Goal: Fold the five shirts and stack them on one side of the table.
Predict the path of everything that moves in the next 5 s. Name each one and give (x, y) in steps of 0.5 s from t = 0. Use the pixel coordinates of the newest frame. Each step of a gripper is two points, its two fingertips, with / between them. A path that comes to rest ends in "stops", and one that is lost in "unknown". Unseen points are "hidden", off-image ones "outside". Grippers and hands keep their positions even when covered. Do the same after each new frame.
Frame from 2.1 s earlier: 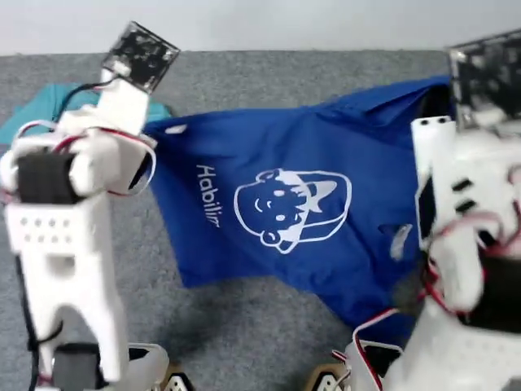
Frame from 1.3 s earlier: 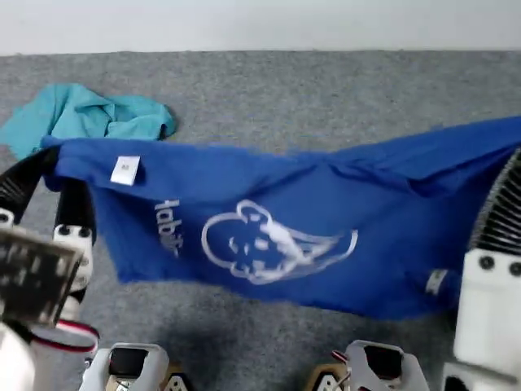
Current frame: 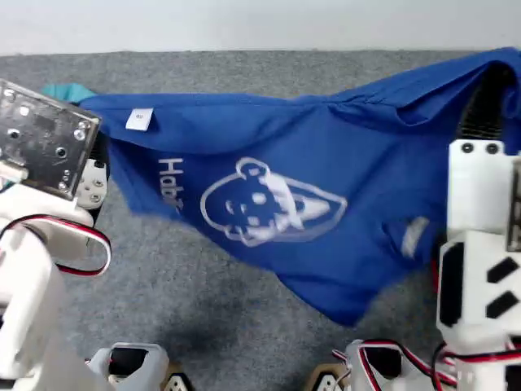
blue T-shirt: (313, 179) (297, 195) (313, 212) (326, 205) (313, 232) (277, 159) (268, 166) (265, 163) (266, 165) (266, 184) (265, 200)
left gripper: (83, 110)/(93, 118) (59, 120)/(69, 130) (103, 133)/(112, 141) (96, 143)/(105, 150) (107, 153)/(117, 160) (129, 90)/(137, 95) (146, 107)/(152, 112) (142, 95)/(148, 100) (145, 102)/(151, 107) (152, 138)/(158, 142) (151, 184)/(157, 187)
right gripper: (494, 65)/(505, 68) (506, 127)/(517, 130) (485, 96)/(496, 99) (501, 181)/(513, 182) (509, 153)/(519, 157) (425, 8)/(435, 8) (387, 54)/(395, 52) (390, 62)/(398, 60) (394, 66)/(402, 65) (387, 114)/(394, 113) (376, 185)/(383, 184)

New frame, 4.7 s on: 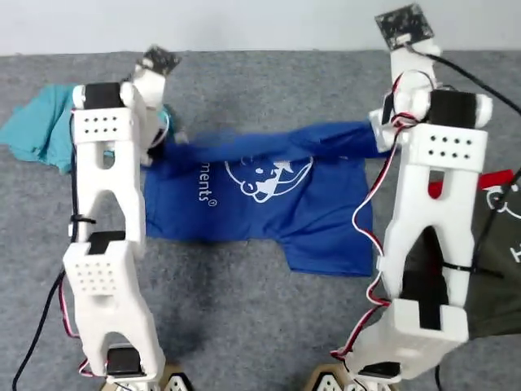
blue T-shirt: (265, 194) (265, 204) (264, 204) (263, 204) (263, 204) (263, 204) (266, 204) (273, 204) stops
left gripper: (152, 154)/(159, 157) (150, 204)/(155, 206) (146, 201)/(155, 203) (135, 188)/(154, 192) (125, 156)/(143, 154) (141, 168)/(157, 169) (151, 175)/(166, 176) (153, 172)/(165, 174) (157, 179)/(169, 180) (164, 199)/(177, 201) (161, 219)/(171, 220)
right gripper: (386, 142)/(393, 140) (370, 214)/(377, 213) (357, 251)/(366, 249) (364, 231)/(379, 226) (361, 175)/(377, 171) (348, 173)/(363, 168) (351, 171)/(364, 167) (376, 171)/(386, 170) (393, 170)/(401, 172) (395, 169)/(407, 171) (396, 169)/(409, 171)

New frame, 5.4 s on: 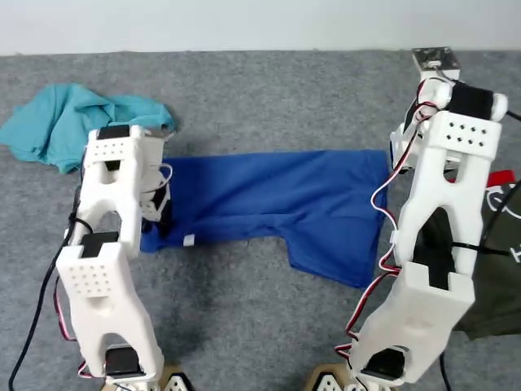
left gripper: (157, 234)/(164, 235) (158, 212)/(166, 213) (159, 190)/(167, 191) (160, 187)/(168, 187) (160, 187)/(168, 187) (157, 170)/(165, 172) (168, 197)/(177, 200) (123, 217)/(141, 221) (126, 223)/(144, 225) (112, 188)/(131, 191) (110, 187)/(130, 190)
right gripper: (396, 169)/(409, 171) (372, 210)/(386, 209) (348, 251)/(364, 247) (351, 277)/(365, 271) (366, 289)/(378, 282) (374, 292)/(387, 283) (372, 275)/(385, 262) (366, 268)/(382, 262) (364, 272)/(380, 265) (361, 287)/(371, 273) (365, 301)/(368, 281)

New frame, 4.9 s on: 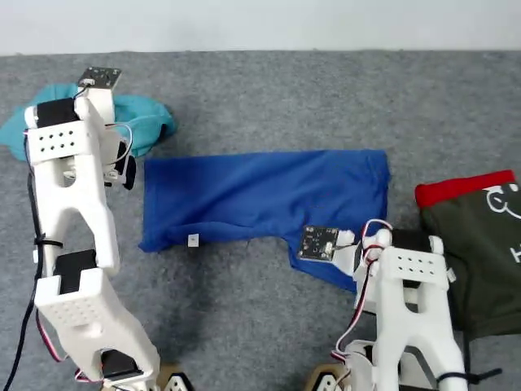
blue T-shirt: (277, 208) (277, 208) (277, 206) (277, 208) (275, 206) (273, 202) (271, 201) (268, 199) stops
left gripper: (110, 187)/(129, 189) (111, 191)/(130, 194) (111, 191)/(130, 195) (110, 191)/(130, 195) (111, 191)/(130, 195) (112, 191)/(132, 195) (120, 190)/(139, 194) (127, 189)/(146, 194) (141, 191)/(161, 197) (185, 205)/(202, 214) (203, 210)/(219, 221)
right gripper: (366, 300)/(368, 281) (364, 305)/(366, 281) (363, 300)/(366, 279) (365, 286)/(367, 278) (365, 269)/(367, 262) (360, 244)/(363, 237) (355, 227)/(360, 221) (350, 211)/(357, 204) (342, 201)/(349, 195) (317, 218)/(325, 212) (297, 224)/(305, 218)

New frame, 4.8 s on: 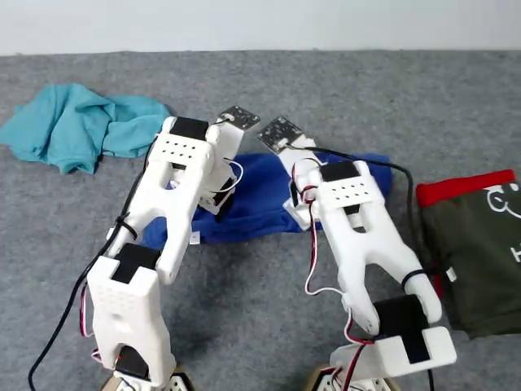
blue T-shirt: (266, 197) (266, 197) (266, 197) (266, 197) (266, 197) (266, 197) (266, 196) (279, 191) (306, 190) (318, 189) (319, 189)
left gripper: (203, 210)/(219, 221) (203, 211)/(219, 222) (146, 198)/(165, 201) (135, 201)/(157, 205) (143, 204)/(160, 208) (155, 204)/(162, 206) (158, 199)/(164, 201) (205, 182)/(212, 184) (294, 178)/(301, 182) (339, 187)/(345, 191) (338, 195)/(354, 205)
right gripper: (300, 224)/(309, 218) (291, 223)/(299, 218) (319, 208)/(327, 203) (329, 208)/(337, 203) (332, 211)/(340, 206) (332, 212)/(340, 207) (338, 211)/(346, 207) (371, 209)/(380, 206) (399, 217)/(408, 215) (409, 218)/(418, 215) (431, 221)/(440, 220)

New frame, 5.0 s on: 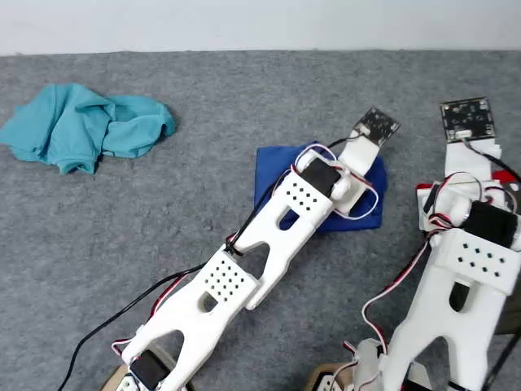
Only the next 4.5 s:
left gripper: (338, 195)/(354, 205) (336, 161)/(356, 174) (187, 115)/(212, 116) (155, 112)/(181, 110) (153, 120)/(178, 118) (152, 123)/(177, 121) (152, 123)/(177, 121) (152, 123)/(177, 121) (154, 133)/(178, 132) (155, 137)/(179, 136)
right gripper: (431, 221)/(440, 220) (432, 222)/(441, 221) (340, 207)/(350, 203) (336, 211)/(345, 206) (354, 218)/(362, 215) (355, 213)/(363, 210) (346, 199)/(354, 195) (337, 184)/(345, 181) (349, 166)/(356, 162) (359, 154)/(367, 151)

